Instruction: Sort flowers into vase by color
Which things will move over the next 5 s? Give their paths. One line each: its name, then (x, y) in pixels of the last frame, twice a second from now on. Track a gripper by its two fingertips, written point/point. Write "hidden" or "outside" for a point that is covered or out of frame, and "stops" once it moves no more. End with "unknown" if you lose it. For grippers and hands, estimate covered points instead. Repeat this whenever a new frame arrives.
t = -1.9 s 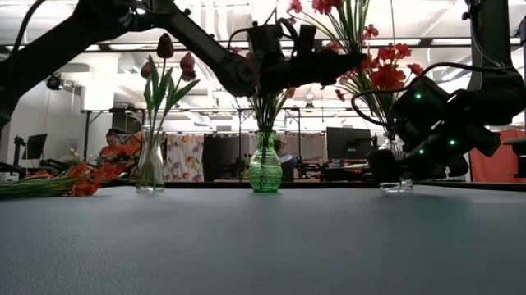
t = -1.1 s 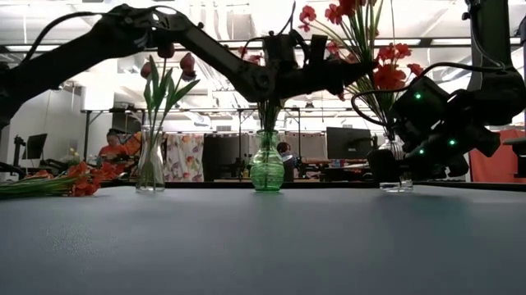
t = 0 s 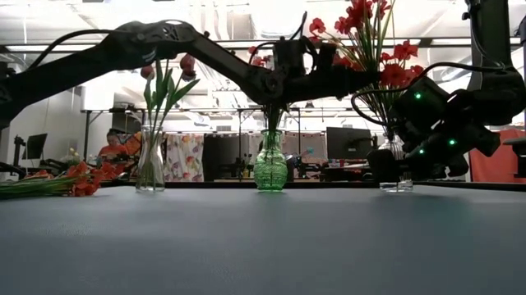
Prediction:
red flower bunch: (364, 57) (364, 39) (368, 35) (372, 30) (376, 34) (381, 43) (382, 43) (381, 47) (382, 52) (383, 58) (384, 60)
robot's left gripper: (383, 71)/(383, 71) (386, 51)/(386, 51) (387, 38)/(387, 38) (388, 37)/(388, 37) (395, 38)/(395, 38) (392, 62)/(392, 62) (396, 61)/(396, 61) (392, 64)/(392, 64) (395, 70)/(395, 70) (393, 78)/(393, 78) (391, 84)/(391, 84)

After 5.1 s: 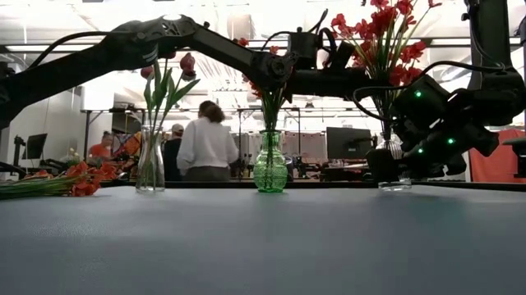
red flower bunch: (385, 61) (386, 68) (386, 73) (386, 74) (383, 76) (378, 76) (375, 74) (371, 74) (366, 77) stops
robot's left gripper: (391, 85)/(391, 85) (391, 95)/(391, 95) (392, 102)/(392, 102) (391, 105)/(391, 105) (391, 109)/(391, 109) (390, 109)/(392, 109) (388, 99)/(393, 98) (386, 106)/(392, 104) (379, 108)/(386, 106) (371, 107)/(377, 102) (353, 105)/(358, 97)

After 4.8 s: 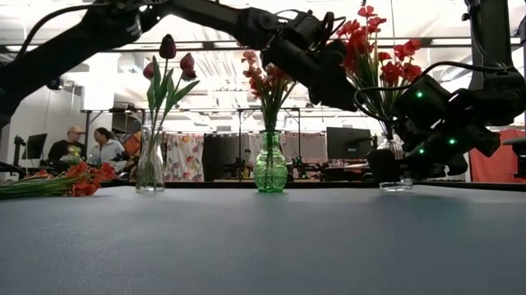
red flower bunch: (364, 77) (362, 77) (360, 77) (359, 77) (367, 77) (379, 76) (372, 79) (362, 80) stops
robot's left gripper: (357, 107)/(363, 101) (335, 104)/(341, 96) (312, 78)/(313, 67) (304, 1)/outside outside outside outside outside outside (232, 30)/(227, 7) (135, 59)/(136, 50)
robot's right gripper: (382, 179)/(405, 176) (382, 179)/(405, 176) (383, 178)/(406, 176) (382, 177)/(405, 174) (380, 178)/(405, 175) (381, 181)/(409, 177) (384, 183)/(412, 181) (386, 179)/(415, 179) (404, 177)/(433, 175) (427, 195)/(452, 197) (420, 167)/(434, 178)

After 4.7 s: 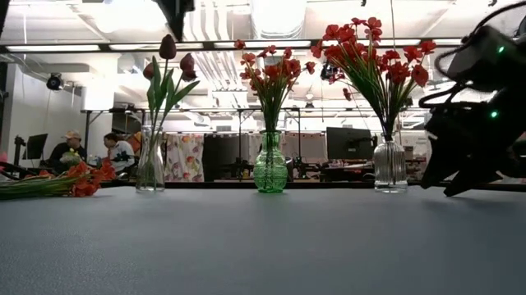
orange flower bunch: (45, 184) (45, 184) (45, 184) (45, 184) (45, 184) (49, 185) (77, 120) (105, 56) hidden (318, 37) (355, 41)
robot's left gripper: (183, 40)/(175, 20) (96, 77)/(101, 75) (37, 135)/(60, 144) outside/(12, 184) outside outside outside (103, 96)/(103, 96) outside (316, 6)/(316, 6) (358, 22)/(358, 22)
robot's right gripper: (429, 191)/(453, 198) (420, 157)/(428, 170) (425, 166)/(432, 175) (428, 166)/(434, 177) (429, 166)/(435, 177) (429, 167)/(435, 177) (429, 167)/(435, 177) (428, 160)/(427, 172) (394, 77)/(379, 98) outside/(360, 28) outside/(346, 18)

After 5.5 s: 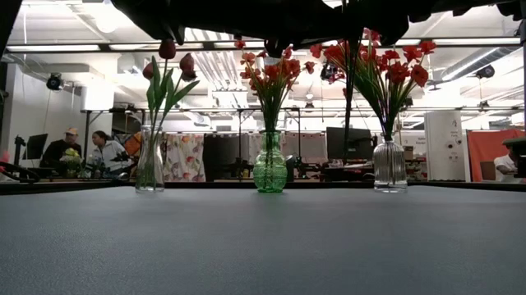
orange flower bunch: (353, 41) (353, 41) (343, 34) (326, 29) (318, 28) (317, 31) (312, 32) (308, 30) (296, 29) (283, 32) (272, 35)
robot's left gripper: (355, 28)/(355, 28) (353, 30)/(357, 27) (306, 52)/(314, 45) (250, 88)/(259, 83) (256, 111)/(268, 107) (247, 115)/(263, 111) (254, 139)/(271, 139) (263, 141)/(280, 139) stops
robot's right gripper: outside/(333, 12) outside/(335, 5) outside outside outside (304, 8)/(305, 9) (300, 22)/(301, 22) (299, 22)/(300, 22) (286, 16)/(287, 16) (274, 19)/(274, 20) (261, 29)/(262, 29)

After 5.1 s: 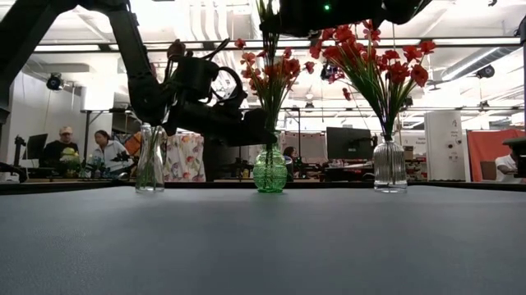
orange flower bunch: (270, 36) (272, 40) (272, 40) (271, 41) (270, 45) (269, 54) (265, 70) (262, 86) (261, 93) stops
robot's right gripper: (261, 28)/(262, 28) (264, 32)/(265, 32) (264, 34)/(265, 34) (263, 34)/(264, 35) (262, 38)/(263, 38) (260, 49)/(261, 49) (258, 66)/(259, 67) (256, 87)/(257, 87) (255, 96)/(256, 96) (256, 96)/(260, 95) (259, 90)/(267, 89)

